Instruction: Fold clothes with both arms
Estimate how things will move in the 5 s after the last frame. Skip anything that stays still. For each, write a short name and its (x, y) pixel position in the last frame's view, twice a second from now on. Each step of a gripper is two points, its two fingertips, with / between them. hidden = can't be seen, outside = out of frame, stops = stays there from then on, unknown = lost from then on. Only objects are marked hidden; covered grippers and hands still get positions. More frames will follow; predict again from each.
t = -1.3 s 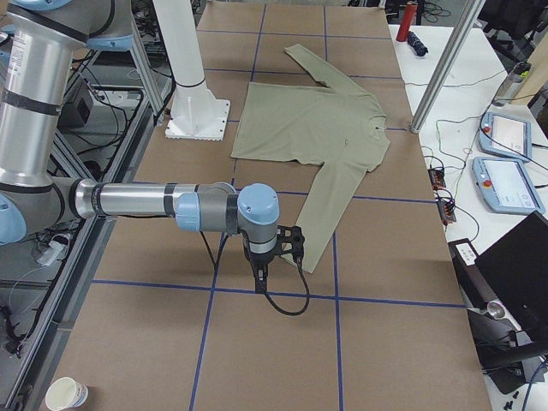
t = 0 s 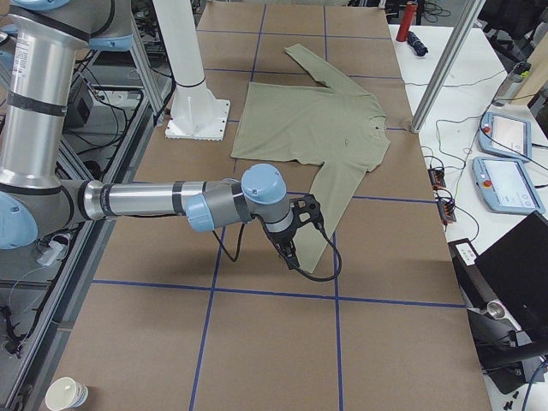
robot's right gripper: (285, 237)/(293, 265) (292, 237)/(298, 265) (307, 247)/(310, 270) (303, 251)/(306, 270) (308, 258)/(311, 273) (310, 259)/(312, 275) (308, 260)/(311, 274) (308, 262)/(310, 274) (313, 261)/(313, 261) (321, 231)/(321, 232) (330, 171)/(330, 172)

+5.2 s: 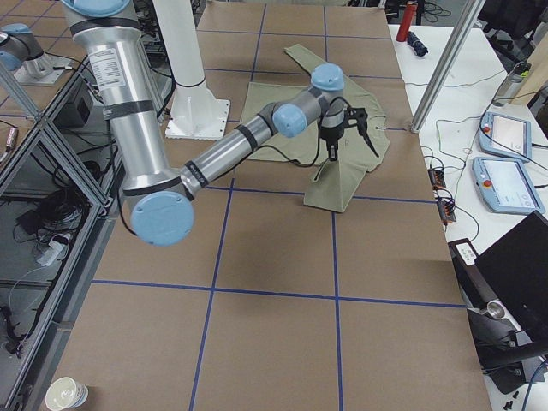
robot's left gripper: outside outside outside outside outside outside outside (317, 1)/(309, 9) (305, 17)/(297, 25) (293, 35)/(285, 44) (289, 42)/(280, 51)
robot's right gripper: (335, 151)/(335, 151) (347, 102)/(347, 102) (356, 72)/(356, 72) (346, 70)/(346, 71) (343, 64)/(343, 64) (346, 55)/(341, 63) (356, 52)/(351, 64) (362, 78)/(363, 92) (351, 116)/(356, 134) (336, 131)/(342, 151) (335, 133)/(341, 152)

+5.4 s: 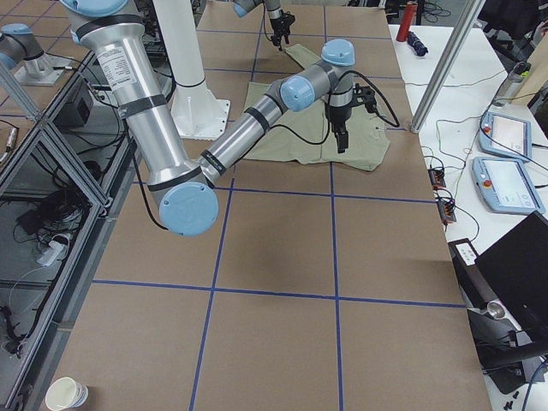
robot's left gripper: (288, 45)/(281, 52) (287, 46)/(281, 52) (286, 48)/(283, 52) (285, 50)/(284, 51) (292, 46)/(292, 46) (316, 39)/(315, 39) (328, 50)/(328, 50) (337, 91)/(337, 92) (333, 124)/(333, 125) (323, 136)/(322, 136) (322, 131)/(320, 136)
robot's right gripper: (335, 133)/(341, 152) (335, 133)/(341, 153) (335, 133)/(341, 153) (335, 133)/(341, 153) (332, 143)/(339, 163) (329, 166)/(339, 186) (324, 180)/(336, 201) (324, 182)/(336, 203) (324, 183)/(336, 204) (324, 183)/(336, 204) (327, 179)/(339, 200)

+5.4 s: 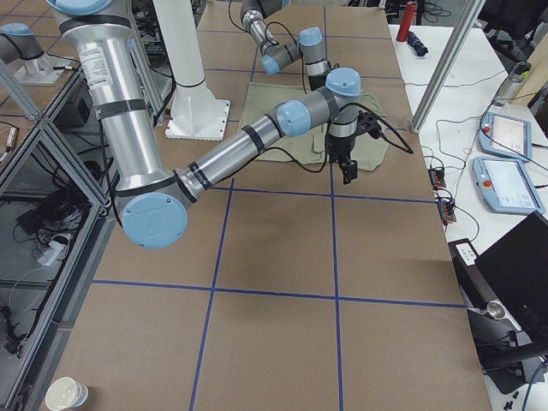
robot's left gripper: (330, 103)/(325, 112) (340, 68)/(332, 77) (341, 53)/(331, 61) stops
robot's right gripper: (334, 153)/(347, 172) (331, 123)/(340, 138) (329, 116)/(334, 127) (321, 124)/(324, 131) (317, 129)/(320, 135) (317, 132)/(320, 137) (317, 134)/(319, 137) (318, 136)/(318, 136) (329, 137)/(329, 137) (347, 151)/(347, 151) (347, 149)/(350, 151)

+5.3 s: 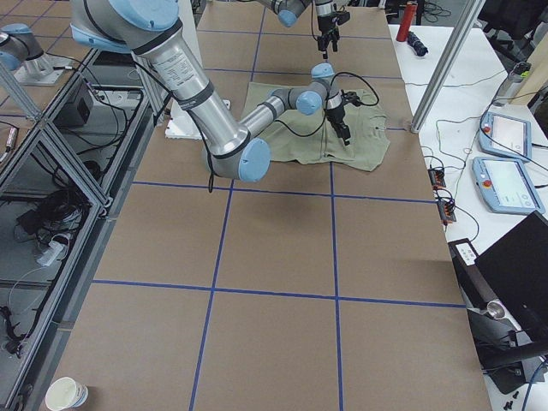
robot's left gripper: (334, 53)/(325, 60) (307, 61)/(301, 67) (277, 76)/(276, 81) (260, 79)/(261, 84) (256, 79)/(257, 84) (255, 80)/(255, 85) (254, 82)/(255, 86) stops
robot's right gripper: (340, 137)/(346, 144) (310, 123)/(312, 138) (273, 124)/(270, 144) (257, 130)/(250, 149) (255, 130)/(248, 149) stops

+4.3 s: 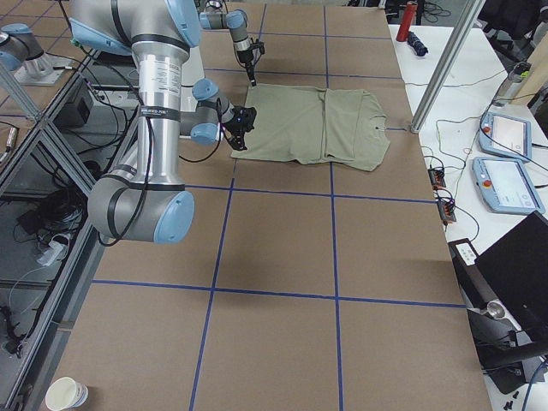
olive green long-sleeve shirt: (310, 125) (310, 125) (309, 124) (309, 124) (308, 123) (308, 123) (308, 123) (308, 123) (301, 117) (295, 112) (303, 115)
robot's left gripper: (254, 84)/(255, 87) (254, 85)/(254, 86) (254, 82)/(254, 83) (252, 80)/(252, 80) (251, 79)/(251, 79) (251, 79)/(251, 79) (251, 79)/(251, 79) (251, 79)/(251, 79) (250, 73)/(250, 73) (237, 40)/(237, 40) (254, 40)/(254, 40)
robot's right gripper: (253, 130)/(246, 149) (252, 130)/(245, 149) (248, 133)/(240, 148) (241, 137)/(233, 151) (241, 145)/(233, 158) (241, 147)/(233, 159) (238, 149)/(233, 157) (236, 152)/(233, 157) (234, 146)/(234, 147) (224, 117)/(224, 117) (246, 102)/(246, 102)

